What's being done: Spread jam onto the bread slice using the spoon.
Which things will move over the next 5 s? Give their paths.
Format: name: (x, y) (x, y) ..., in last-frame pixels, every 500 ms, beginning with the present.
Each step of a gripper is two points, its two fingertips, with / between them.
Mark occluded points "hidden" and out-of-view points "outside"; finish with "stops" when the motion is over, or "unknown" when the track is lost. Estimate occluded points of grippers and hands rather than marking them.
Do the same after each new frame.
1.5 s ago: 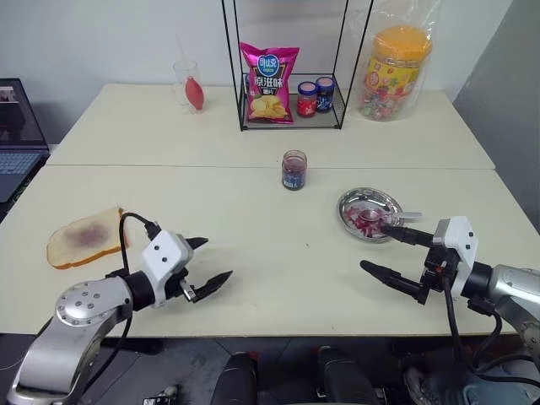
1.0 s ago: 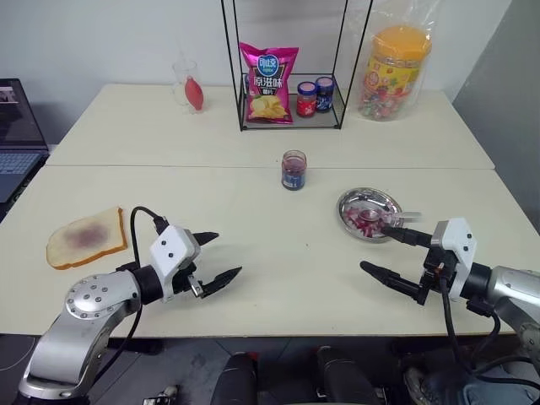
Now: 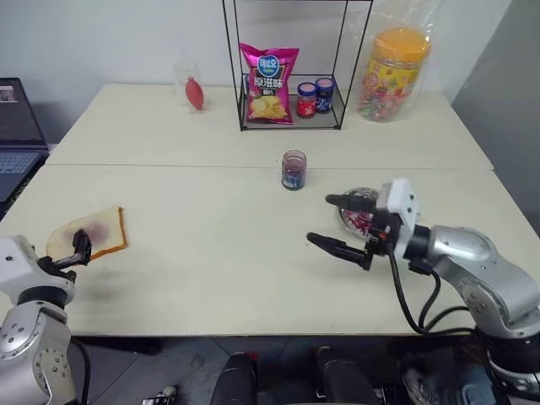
bread slice: (87, 238) (88, 236) (90, 234) (90, 234) (173, 195) (258, 278) (264, 266) (271, 255) (273, 251) stops
left gripper: (87, 253)/(81, 230) (85, 254)/(75, 236) (83, 255)/(68, 242) (89, 246)/(61, 247) (142, 198)/(141, 191) (244, 250)/(241, 246) (256, 240)/(252, 232) (268, 231)/(262, 218) (279, 238)/(275, 213) (299, 260)/(301, 217) (306, 266)/(310, 219)
right gripper: (307, 235)/(326, 198) (291, 235)/(308, 197) (275, 235)/(291, 195) (269, 236)/(284, 195) (300, 243)/(313, 202) (332, 274)/(343, 230) (337, 283)/(351, 238) (341, 292)/(359, 247) (362, 273)/(383, 242) (408, 220)/(436, 226) (408, 200)/(415, 213)

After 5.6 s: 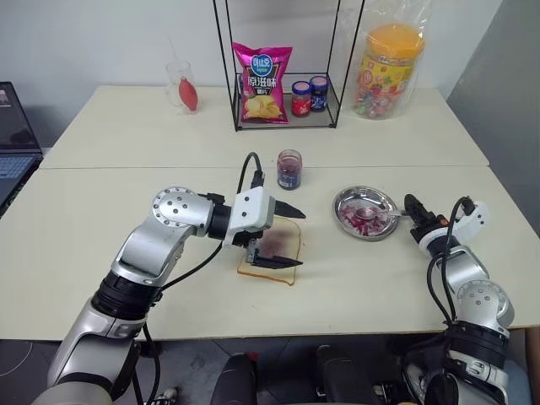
metal spoon: (385, 213) (382, 208) (387, 194) (363, 152) (298, 125) (293, 142) (291, 150) (289, 155) (291, 149) stops
left gripper: (304, 263)/(306, 218) (302, 261)/(305, 216) (289, 226)/(279, 187) (262, 204)/(241, 172) (245, 205)/(219, 178) (247, 202)/(220, 175) (248, 202)/(222, 174) (248, 200)/(222, 173) (246, 194)/(220, 168) (246, 192)/(220, 166) (248, 191)/(222, 164)
right gripper: (408, 196)/(408, 210) (406, 195)/(408, 205) (414, 173)/(415, 184) (387, 122)/(389, 134) (305, 89)/(308, 100) (293, 112)/(299, 123) (288, 123)/(295, 132) (286, 130)/(292, 138) (292, 123)/(297, 132) (297, 119)/(302, 129) (299, 116)/(303, 126)

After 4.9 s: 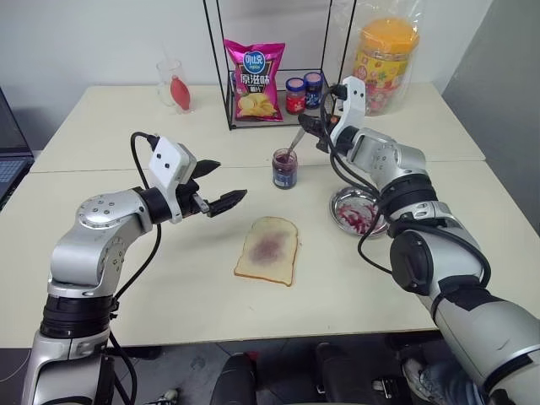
metal spoon: (293, 146) (294, 145) (295, 145) (295, 144) (296, 143) (297, 142) (298, 141) (301, 136) (299, 139) (280, 169) (275, 213)
left gripper: (247, 191)/(221, 164) (250, 191)/(224, 164) (251, 191)/(225, 164) (251, 191)/(225, 164) (250, 190)/(225, 163) (252, 189)/(226, 161) (253, 187)/(227, 159) (254, 187)/(228, 159) (251, 193)/(225, 165) (234, 224)/(208, 192) (236, 276)/(213, 243)
right gripper: (299, 116)/(303, 127) (301, 116)/(305, 126) (304, 115)/(308, 125) (306, 115)/(310, 125) (310, 115)/(314, 125) (313, 114)/(316, 124) (316, 111)/(319, 122) (320, 107)/(323, 119) (318, 109)/(322, 121) (298, 135)/(302, 147) (284, 181)/(289, 192)

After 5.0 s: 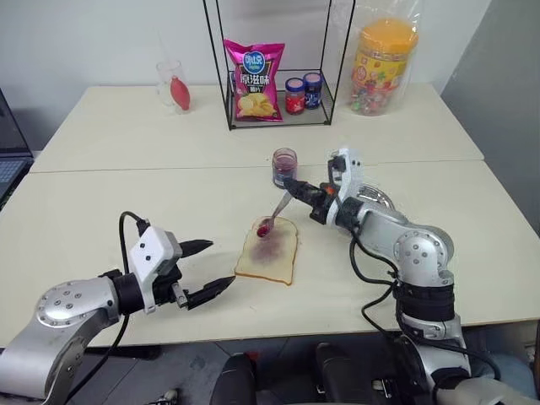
metal spoon: (275, 213) (277, 220) (276, 213) (272, 218) (273, 230) (286, 219) (272, 221) (283, 225) (294, 224) (277, 226) (298, 231)
left gripper: (236, 276)/(213, 243) (245, 279)/(224, 244) (249, 281)/(229, 245) (244, 276)/(224, 241) (240, 271)/(219, 236) (243, 272)/(224, 236) (242, 274)/(223, 238) (242, 275)/(223, 239) (241, 278)/(222, 242) (238, 285)/(219, 249) (239, 286)/(220, 249)
right gripper: (284, 181)/(289, 192) (278, 190)/(285, 200) (274, 185)/(281, 196) (279, 185)/(285, 196) (278, 199)/(284, 209) (300, 186)/(304, 197) (286, 190)/(291, 200) (299, 198)/(303, 208) (310, 199)/(315, 208) (293, 200)/(298, 209) (315, 207)/(320, 216)

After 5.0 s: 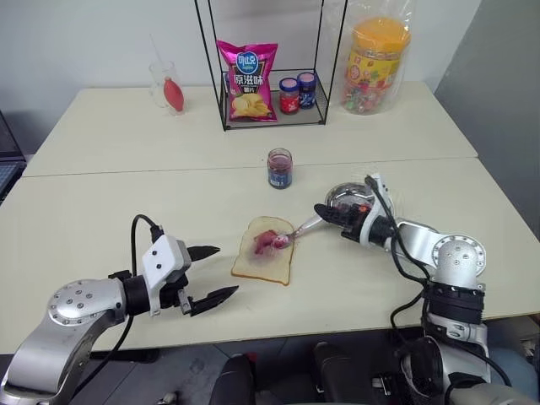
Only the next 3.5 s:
metal spoon: (298, 231) (298, 212) (377, 194) (384, 200) (386, 201) (389, 202) (378, 208) (373, 210)
left gripper: (239, 286)/(220, 249) (240, 272)/(222, 235) (303, 255)/(290, 208) (315, 248)/(302, 205) (326, 247)/(313, 204) (336, 246)/(323, 202) (332, 238)/(318, 195) (318, 225)/(303, 185)
right gripper: (315, 207)/(320, 216) (317, 186)/(323, 197) (400, 175)/(404, 185) (409, 181)/(412, 191) (410, 180)/(413, 190) (413, 178)/(416, 189) (408, 174)/(429, 185) (408, 169)/(439, 174)

